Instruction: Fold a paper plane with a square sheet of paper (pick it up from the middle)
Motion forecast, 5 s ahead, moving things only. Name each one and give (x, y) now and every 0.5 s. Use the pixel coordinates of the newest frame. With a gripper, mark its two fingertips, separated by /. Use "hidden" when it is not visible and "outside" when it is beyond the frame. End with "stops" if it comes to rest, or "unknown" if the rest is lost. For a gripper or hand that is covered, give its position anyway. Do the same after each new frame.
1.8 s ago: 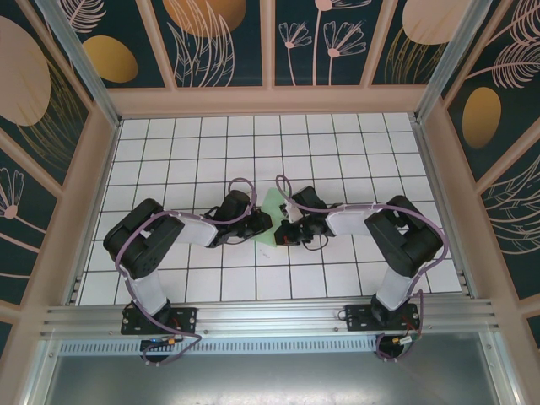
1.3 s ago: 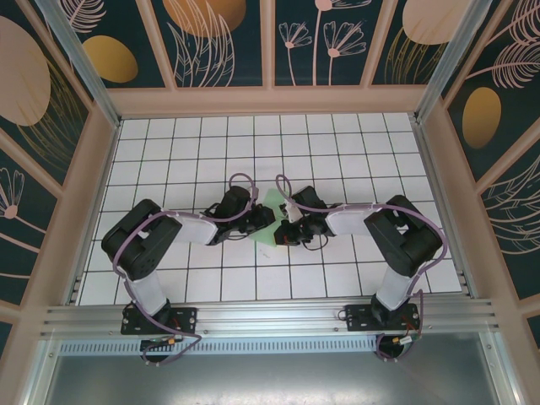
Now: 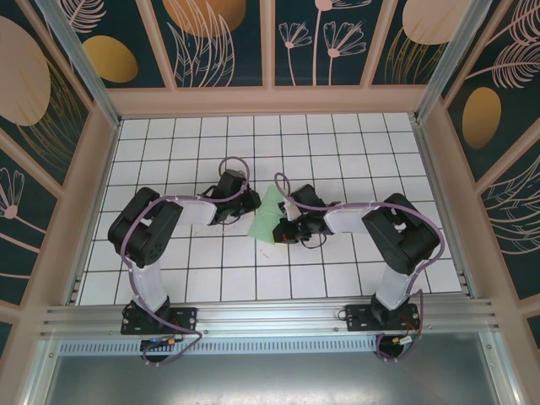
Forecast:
robot's left gripper: (254, 203)/(258, 201) (267, 191)/(270, 190) (268, 215)/(270, 213) (268, 214)/(270, 213) (268, 214)/(270, 213) (268, 214)/(270, 213) (268, 214)/(269, 213) (267, 214)/(269, 212) (268, 205)/(271, 204) (263, 206)/(265, 205) (268, 224)/(269, 224)
robot's right gripper: (274, 240)/(275, 240) (274, 239)/(274, 239) (273, 239)/(274, 239) (267, 229)/(268, 229) (269, 233)/(269, 233) (272, 237)/(272, 237) (273, 244)/(274, 244) (280, 235)/(281, 235) (289, 217)/(293, 218) (286, 215)/(292, 216) (287, 216)/(287, 216)

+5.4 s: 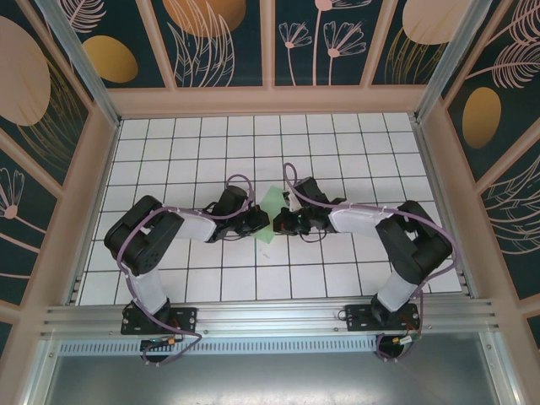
robot's right gripper: (274, 229)/(274, 229) (268, 232)/(269, 232) (270, 235)/(270, 236) (270, 235)/(270, 235) (266, 235)/(266, 235) (268, 236)/(268, 236) (269, 239)/(269, 239) (270, 243)/(271, 243) (269, 236)/(269, 236) stops

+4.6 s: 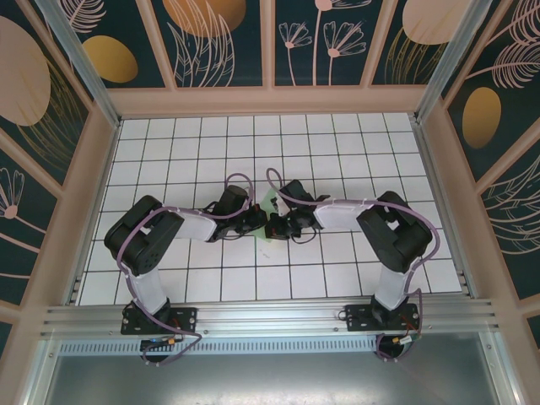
robot's left gripper: (266, 220)/(266, 220) (266, 220)/(266, 220) (266, 220)/(266, 220) (266, 220)/(267, 219) (269, 216)/(270, 216) (267, 202)/(267, 202) (263, 181)/(266, 180) (272, 205)/(274, 204) (274, 214)/(276, 213) stops
robot's right gripper: (266, 236)/(267, 236) (269, 239)/(269, 239) (273, 244)/(274, 244) (266, 235)/(266, 235) (270, 238)/(271, 238) (272, 236)/(273, 236) (278, 229)/(279, 229) (291, 208)/(302, 214) (286, 213)/(297, 219) (285, 213)/(294, 217) (281, 210)/(287, 214)

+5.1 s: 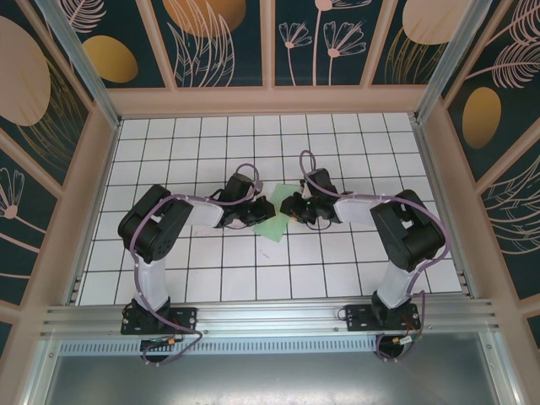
light green folded paper: (278, 213) (292, 202) (290, 206) (285, 214) (280, 220) (274, 224) (269, 228) stops
robot's left gripper: (274, 215)/(276, 214) (268, 208)/(271, 206) (223, 189)/(227, 186) (196, 189)/(198, 187) (186, 192)/(188, 190) (219, 197)/(222, 195) (257, 224)/(260, 223) stops
robot's right gripper: (281, 211)/(287, 214) (290, 212)/(290, 212) (308, 208)/(308, 208) (275, 214)/(275, 214) (264, 229)/(267, 227) (282, 210)/(297, 210) (296, 233)/(307, 237) (289, 238)/(300, 244) (289, 231)/(300, 237) stops

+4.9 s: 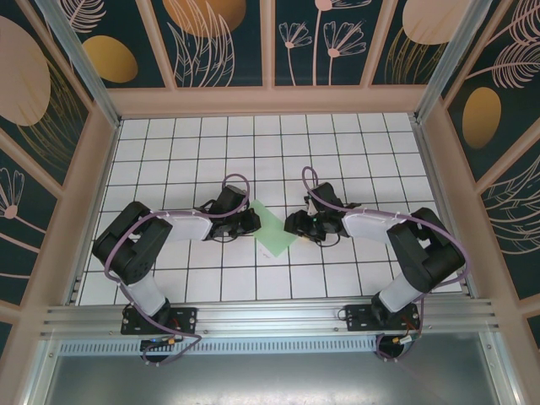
robot's left gripper: (257, 226)/(259, 225) (257, 225)/(259, 225) (260, 220)/(267, 217) (267, 220)/(273, 212) (267, 225)/(275, 216) (270, 225)/(276, 217) (271, 227)/(277, 220) (272, 229)/(276, 225) (274, 228)/(274, 228) (274, 226)/(275, 225) (270, 225)/(271, 224)
robot's right gripper: (287, 229)/(299, 234) (284, 226)/(293, 229) (282, 225)/(290, 229) (279, 227)/(287, 231) (275, 228)/(284, 231) (272, 230)/(280, 234) (270, 230)/(278, 234) (269, 233)/(278, 236) (269, 233)/(278, 236) (280, 224)/(286, 227) (288, 230)/(296, 234)

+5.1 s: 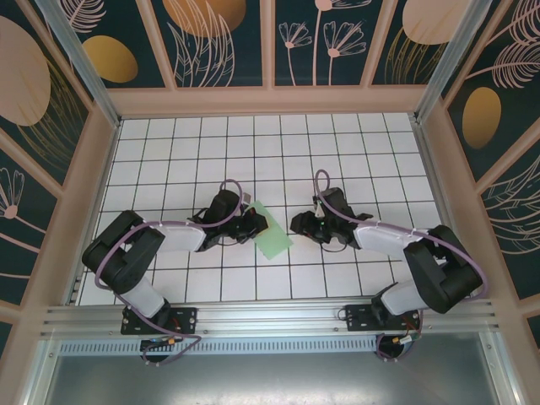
robot's left gripper: (269, 226)/(269, 226) (259, 230)/(259, 230) (257, 232)/(258, 231) (257, 232)/(258, 231) (258, 232)/(261, 230) (262, 233)/(268, 228) (266, 236)/(270, 229) (269, 237)/(273, 231) (272, 238)/(274, 233) (273, 238)/(274, 237) (270, 233)/(271, 232)
robot's right gripper: (292, 227)/(302, 232) (283, 235)/(295, 239) (281, 236)/(294, 241) (276, 232)/(287, 237) (268, 229)/(278, 234) (267, 230)/(277, 235) (267, 231)/(278, 237) (266, 224)/(278, 234) (265, 224)/(277, 235) (265, 224)/(277, 235) (272, 225)/(284, 231)

